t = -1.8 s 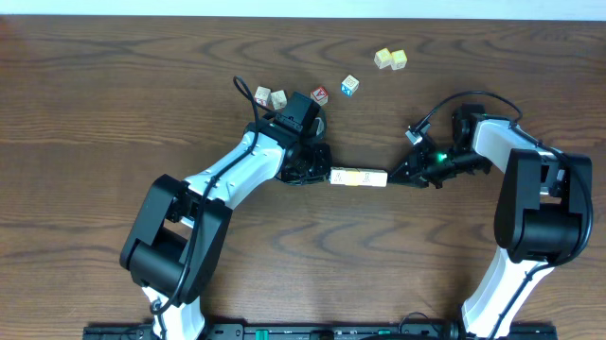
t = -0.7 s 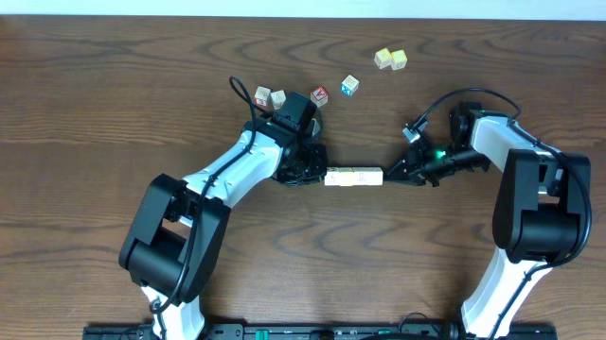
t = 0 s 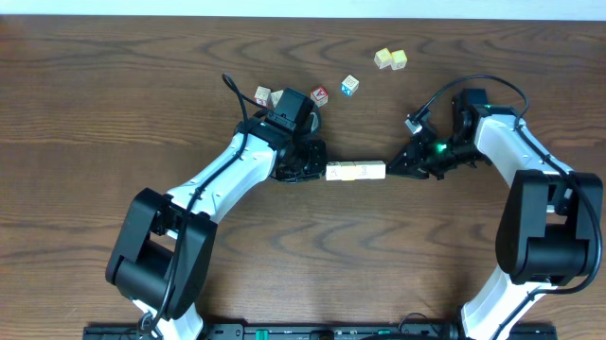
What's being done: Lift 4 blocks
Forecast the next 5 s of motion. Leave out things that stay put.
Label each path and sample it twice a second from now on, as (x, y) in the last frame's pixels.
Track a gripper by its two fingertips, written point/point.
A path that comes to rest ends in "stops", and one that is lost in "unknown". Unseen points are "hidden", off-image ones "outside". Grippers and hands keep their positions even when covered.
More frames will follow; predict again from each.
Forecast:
yellow-topped letter block: (347, 171) (347, 168) (347, 166) (347, 163) stops
white block with picture: (363, 170) (362, 167) (362, 164) (363, 161) stops
white block with round mark: (378, 170) (377, 165) (377, 161) stops
robot's right gripper: (385, 170)/(385, 170) (381, 169)/(381, 169) (384, 158)/(384, 158) stops

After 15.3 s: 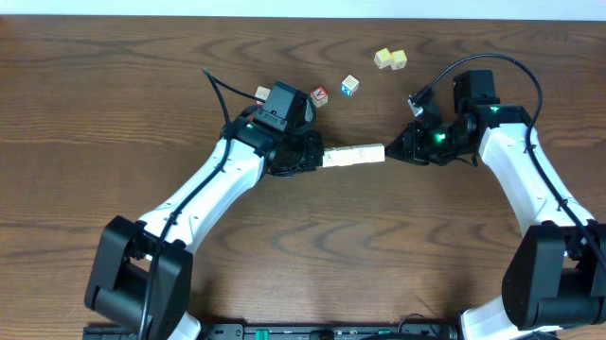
white block with letter A: (329, 158) (334, 157) (334, 161) (334, 166) (335, 172) stops
yellow-topped letter block: (346, 156) (349, 157) (348, 160) (348, 165) (350, 171) (351, 174) stops
white block with picture: (361, 154) (365, 156) (363, 160) (363, 164) (364, 170) (365, 174) (365, 175) stops
white block with round mark: (377, 153) (380, 156) (378, 159) (377, 162) (378, 168) (380, 174) (380, 175) (380, 176) (381, 177) (379, 178) (377, 180)
robot's left gripper: (320, 159)/(321, 159) (324, 157)/(325, 157) (325, 163)/(326, 163) (326, 173)/(328, 173) (327, 175)/(328, 175) (329, 176)/(330, 176) (330, 179)/(331, 179) (330, 180)/(331, 180) (330, 180)/(332, 180) (325, 182)/(327, 182) (322, 179)/(325, 178)
robot's right gripper: (384, 151)/(384, 151) (385, 156)/(385, 156) (385, 158)/(385, 158) (384, 159)/(384, 159) (384, 164)/(384, 164) (387, 174)/(387, 174) (387, 173)/(387, 173) (388, 175)/(388, 175) (388, 175)/(388, 175) (386, 178)/(386, 178) (385, 180)/(385, 180)

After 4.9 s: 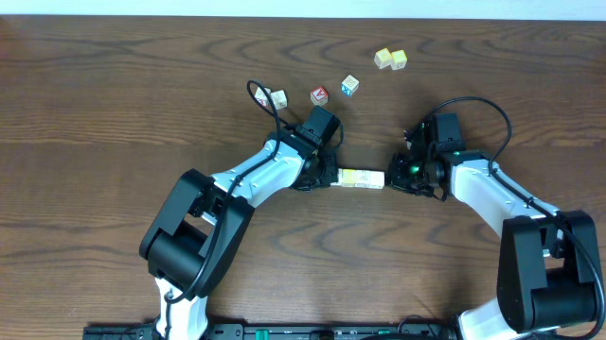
robot's left gripper: (322, 179)/(325, 178) (316, 180)/(322, 179) (261, 172)/(289, 163) (214, 184)/(250, 170) (206, 186)/(243, 173) stops
robot's right gripper: (385, 179)/(385, 179) (392, 186)/(392, 186) (388, 178)/(414, 186) (385, 200)/(429, 203) (371, 228)/(418, 219) (372, 223)/(419, 213) (378, 185)/(422, 166) (399, 202)/(446, 178) (407, 201)/(456, 181) (419, 199)/(469, 189) (423, 197)/(474, 189)

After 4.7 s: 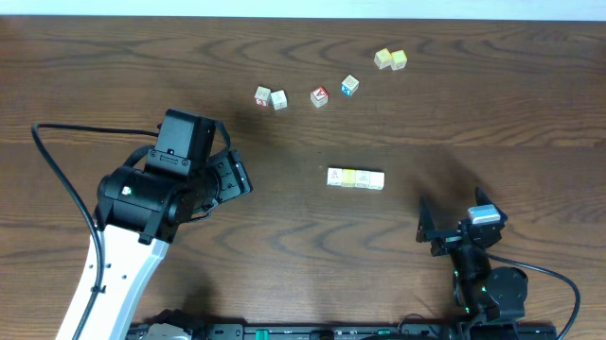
robot's left gripper: (205, 186)/(242, 172) (205, 186)/(242, 172) (205, 187)/(242, 173) (196, 189)/(236, 180) (184, 200)/(223, 209) (165, 205)/(206, 210) (171, 195)/(211, 202) (168, 193)/(206, 195) stops

